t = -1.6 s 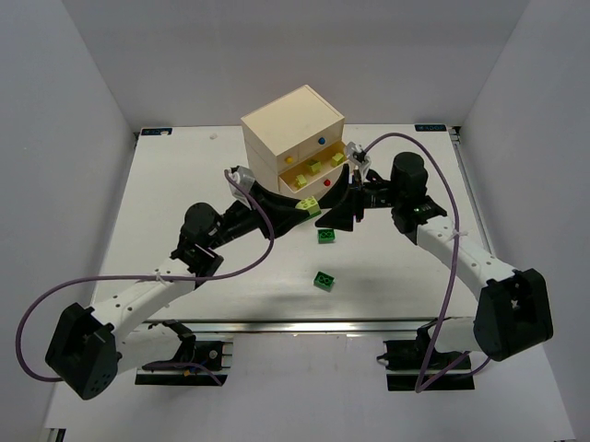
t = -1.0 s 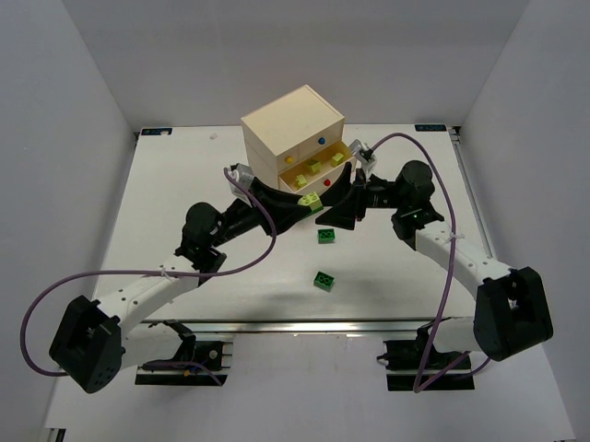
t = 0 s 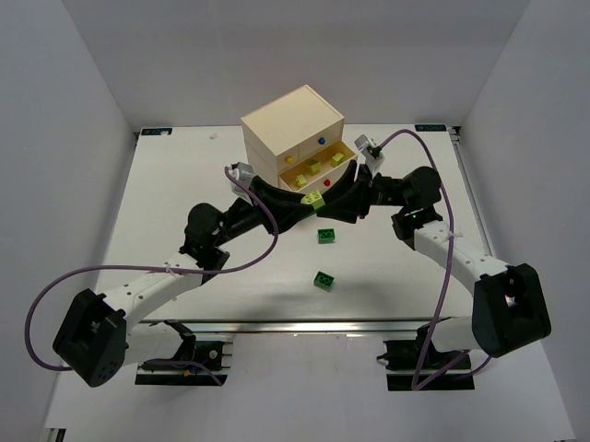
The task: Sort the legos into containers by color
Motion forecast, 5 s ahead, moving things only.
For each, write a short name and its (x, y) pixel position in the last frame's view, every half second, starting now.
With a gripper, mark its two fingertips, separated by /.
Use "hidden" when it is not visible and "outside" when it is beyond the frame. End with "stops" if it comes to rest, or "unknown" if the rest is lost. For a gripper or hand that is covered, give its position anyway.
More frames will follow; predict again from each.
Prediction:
lime green lego brick: (313, 200) (313, 200) (313, 202) (313, 205) (314, 206) (313, 206) (313, 206) (313, 206) (312, 206) (312, 205) (293, 176)
robot's left gripper: (308, 197)/(312, 205) (309, 198)/(313, 206) (309, 199)/(313, 207) (309, 202)/(313, 210) (309, 203)/(314, 210) (308, 202)/(313, 209) (307, 202)/(312, 209) (306, 202)/(311, 209) (305, 201)/(311, 208) (305, 201)/(311, 208) (287, 174)/(294, 181)

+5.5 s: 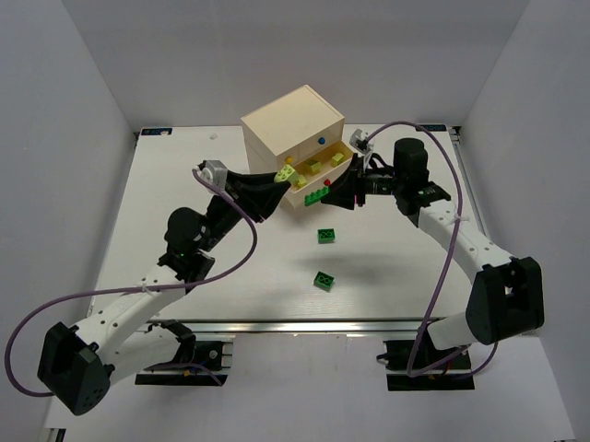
lime green lego brick: (286, 175) (289, 187) (305, 176) hidden hidden hidden hidden hidden hidden hidden hidden
long dark green lego brick: (317, 195) (328, 184) (352, 185) (366, 202) (372, 206) (376, 208) (381, 212) (381, 216) (378, 225) (377, 232) (376, 238)
robot's left gripper: (280, 174)/(288, 181) (270, 196)/(279, 202) (300, 174)/(309, 176) (301, 166)/(312, 165) (302, 163)/(317, 162) (330, 183)/(332, 184) (322, 211)/(332, 214) (313, 196)/(324, 199) (320, 195)/(331, 199) (288, 145)/(311, 153) (248, 125)/(275, 126)
robot's right gripper: (321, 198)/(324, 191) (326, 184)/(331, 177) (355, 189)/(362, 181) (369, 208)/(377, 202) (373, 209)/(380, 203) (379, 207)/(386, 202) (383, 215)/(391, 209) (382, 219)/(390, 213) (379, 227)/(386, 222) (376, 241)/(383, 235) (379, 247)/(392, 235)

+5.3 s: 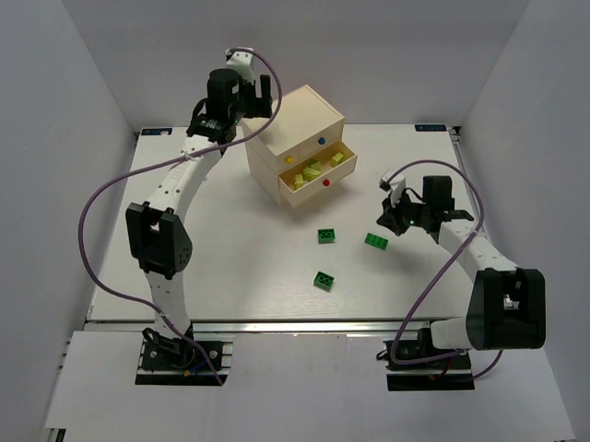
wooden drawer with red knob: (313, 170) (312, 170) (309, 168) (303, 160) (299, 155) stops
wooden drawer with red knob: hidden hidden hidden hidden (298, 170) (298, 170) (298, 170) (298, 169) (303, 174) (307, 179) (311, 182)
robot's left gripper: (243, 96)/(271, 99) (253, 104)/(278, 111) (257, 105)/(282, 113) (261, 105)/(284, 115) (262, 105)/(285, 115) (260, 105)/(284, 114) (260, 106)/(284, 115) (259, 107)/(283, 115) (257, 106)/(281, 114) (253, 103)/(279, 109) (241, 106)/(241, 106)
robot's right gripper: (376, 221)/(376, 221) (336, 198)/(337, 198) (325, 182)/(325, 181) (316, 170)/(317, 169) (312, 171)/(314, 171) (311, 182)/(320, 180) (307, 179)/(314, 179) (308, 178)/(310, 179) (320, 189)/(322, 189) (319, 192)/(331, 194) (350, 171)/(350, 171)

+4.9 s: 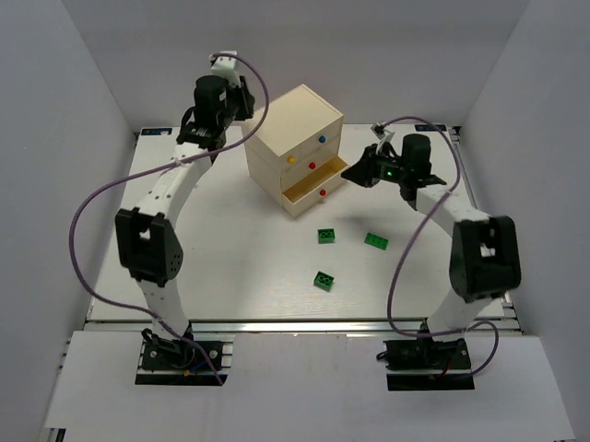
robot's left gripper: (246, 98)/(253, 98) (253, 187)/(265, 189) (286, 283)/(304, 287) (317, 262)/(344, 268) (309, 278)/(336, 285) (315, 281)/(331, 285) (314, 249)/(331, 254) (313, 177)/(330, 173) (304, 183)/(319, 177) (301, 186)/(316, 179) (298, 190)/(316, 181)
robot's right gripper: (342, 174)/(342, 174) (360, 209)/(379, 195) (381, 201)/(402, 191) (384, 203)/(405, 193) (386, 203)/(406, 194) (388, 204)/(407, 195) (392, 202)/(404, 197) stops

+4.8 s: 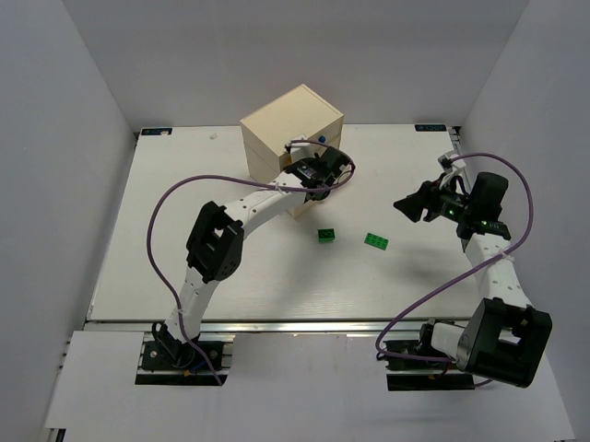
long dark green lego brick: (376, 241) (376, 241) (376, 241) (376, 241) (376, 241) (376, 241) hidden hidden hidden hidden (301, 194)
robot's left gripper: (299, 190)/(315, 182) (309, 186)/(309, 186) (318, 226)/(339, 234) (287, 236)/(304, 248) (247, 225)/(274, 239) (241, 222)/(270, 236) (239, 223)/(268, 236) (234, 221)/(263, 234) (233, 221)/(263, 234) (235, 221)/(264, 234) (280, 239)/(284, 241)
robot's right gripper: (395, 202)/(406, 197) (396, 202)/(408, 197) (391, 213)/(404, 205) (380, 239)/(393, 218) (372, 248)/(382, 229) (374, 244)/(378, 237) (354, 211)/(355, 201) (326, 181)/(324, 171) (307, 186)/(304, 177) (307, 191)/(302, 174) (334, 168)/(334, 168)

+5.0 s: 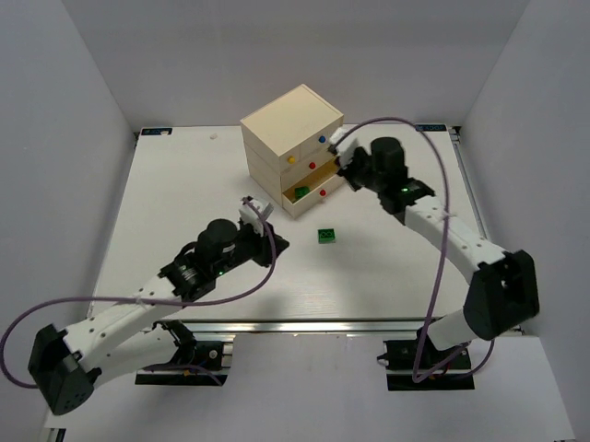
square dark green lego brick: (326, 236) (326, 236) hidden hidden hidden hidden hidden hidden (319, 181) stops
robot's left gripper: (283, 239)/(290, 243) (317, 226)/(331, 249) (328, 223)/(334, 248) (325, 225)/(329, 242) (328, 207)/(332, 217) (311, 171)/(316, 180) (300, 170)/(309, 185) (315, 178)/(315, 178) (279, 98)/(285, 100) (239, 100)/(262, 101) (263, 107)/(276, 108)
robot's right gripper: (338, 168)/(338, 168) (371, 208)/(379, 196) (384, 211)/(388, 198) (389, 211)/(393, 198) (391, 211)/(394, 199) (391, 211)/(394, 199) (391, 210)/(395, 198) (391, 209)/(394, 199) (364, 209)/(365, 208) (342, 200)/(348, 200) (334, 198)/(336, 198)

